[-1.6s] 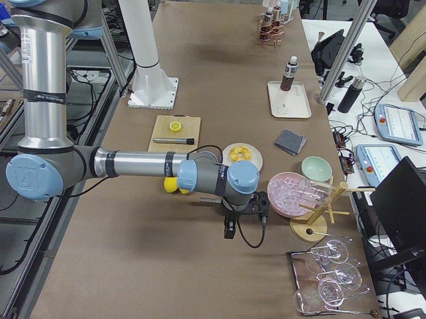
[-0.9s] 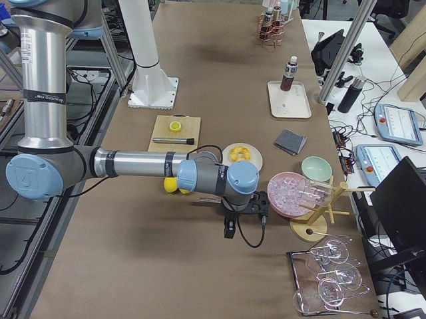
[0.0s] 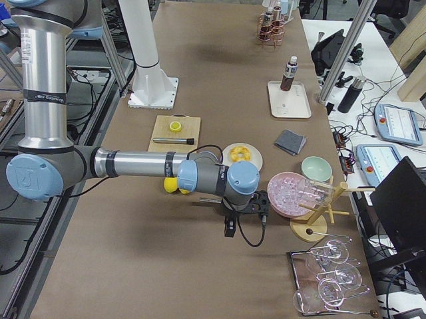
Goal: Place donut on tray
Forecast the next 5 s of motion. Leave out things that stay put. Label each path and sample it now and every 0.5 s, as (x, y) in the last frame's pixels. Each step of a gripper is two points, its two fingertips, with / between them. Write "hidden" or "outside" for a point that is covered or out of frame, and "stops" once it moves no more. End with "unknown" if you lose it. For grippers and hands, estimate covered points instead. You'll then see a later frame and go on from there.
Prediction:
black robot gripper: (229, 237)/(230, 232) (229, 237)/(230, 232) (229, 237)/(230, 232) (230, 237)/(230, 232) (230, 237)/(230, 232) (232, 232)/(233, 228) (238, 215)/(238, 211) (244, 192)/(245, 188) (246, 186)/(246, 181) (243, 186)/(244, 181) (241, 185)/(242, 181)

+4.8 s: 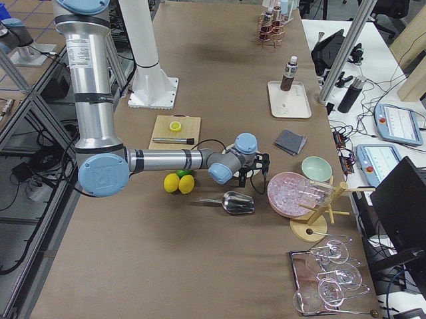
round white plate: (242, 159) (242, 159) (242, 158) (245, 151) (257, 135) (268, 118) (280, 107) (291, 104) stops
black robot gripper: (242, 186)/(242, 181) (241, 184)/(242, 180) (240, 182)/(241, 178) (243, 175)/(244, 171) (253, 155)/(254, 152) (263, 136)/(264, 133) (273, 121)/(274, 118) (284, 113)/(285, 110) (285, 113)/(287, 109) (287, 112)/(289, 108) (284, 116)/(285, 112)

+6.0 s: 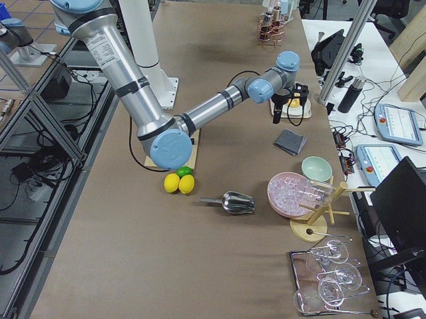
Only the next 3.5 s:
black robot gripper: (276, 124)/(277, 120) (259, 165)/(261, 162) (243, 205)/(247, 202) (236, 226)/(241, 224) (236, 230)/(241, 228) (235, 234)/(240, 232) (237, 233)/(242, 231) (238, 232)/(244, 230)

